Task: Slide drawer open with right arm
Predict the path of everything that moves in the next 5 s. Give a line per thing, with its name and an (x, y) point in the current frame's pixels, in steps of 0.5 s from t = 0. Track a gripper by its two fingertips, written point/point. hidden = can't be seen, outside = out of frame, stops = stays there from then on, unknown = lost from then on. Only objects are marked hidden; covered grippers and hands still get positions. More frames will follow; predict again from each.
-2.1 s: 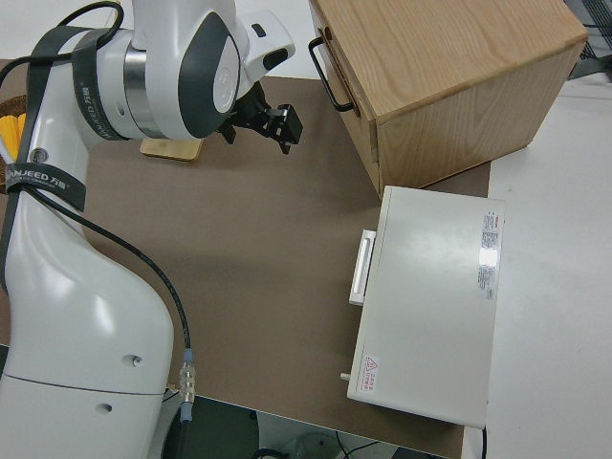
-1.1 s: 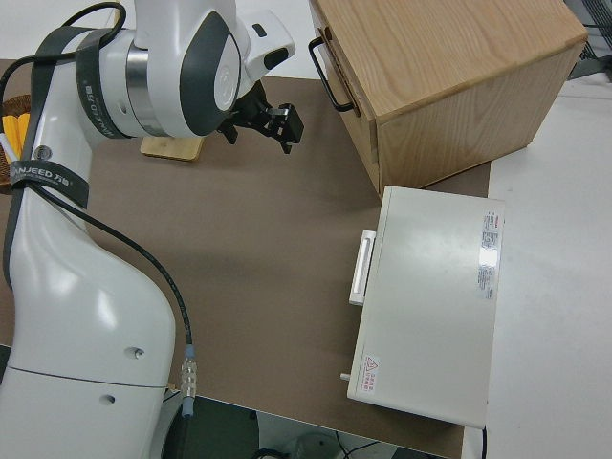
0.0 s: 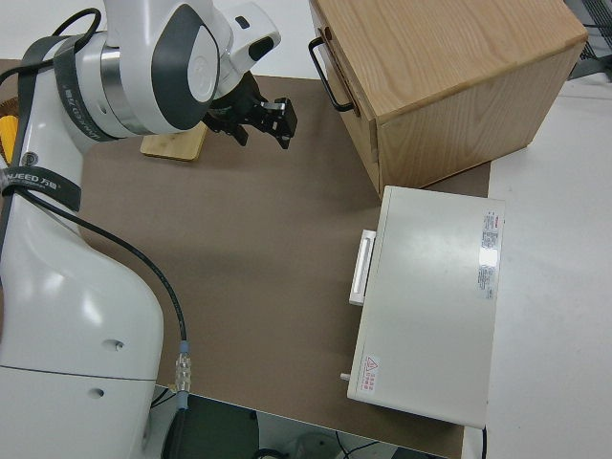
black two-finger gripper: (285, 148)/(243, 144) (291, 139)/(242, 143) (283, 123)/(244, 137) (273, 105)/(246, 130) (262, 88)/(248, 122) (260, 76)/(260, 114) (274, 74)/(278, 109) (292, 72)/(298, 105) (316, 65)/(322, 99) (323, 68)/(328, 92) (330, 71)/(333, 86)

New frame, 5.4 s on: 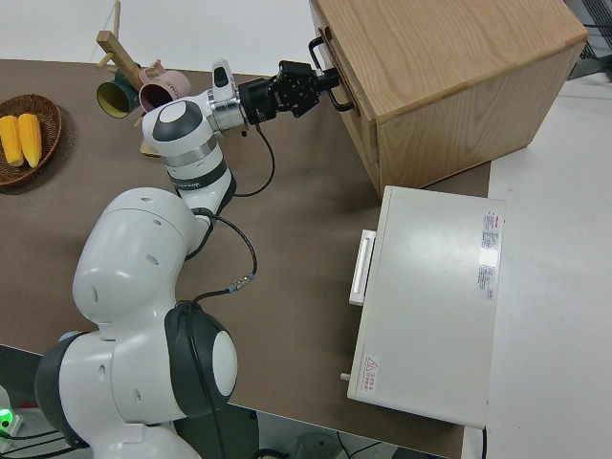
wooden drawer with black handle: (408, 54) (390, 63) (358, 76) (327, 89) (295, 102) (293, 104) stops
small green box: hidden (355, 96) (324, 108) (291, 121) (258, 134) (258, 136) stops
black two-finger gripper: (336, 74)/(338, 81) (317, 81)/(319, 88) (284, 94)/(286, 101) (250, 107)/(252, 115) (216, 120)/(218, 128) (210, 116)/(215, 131) (203, 111)/(212, 135) (196, 106)/(207, 137) (181, 103)/(187, 133) (168, 100)/(167, 129) (175, 100)/(159, 120)

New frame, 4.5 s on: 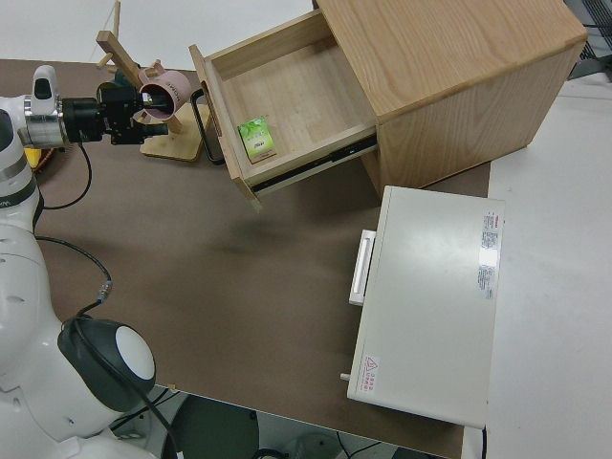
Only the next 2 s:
black two-finger gripper: (167, 100)/(167, 129) (175, 100)/(159, 120) (202, 105)/(173, 119) (239, 114)/(198, 120) (276, 123)/(222, 121)

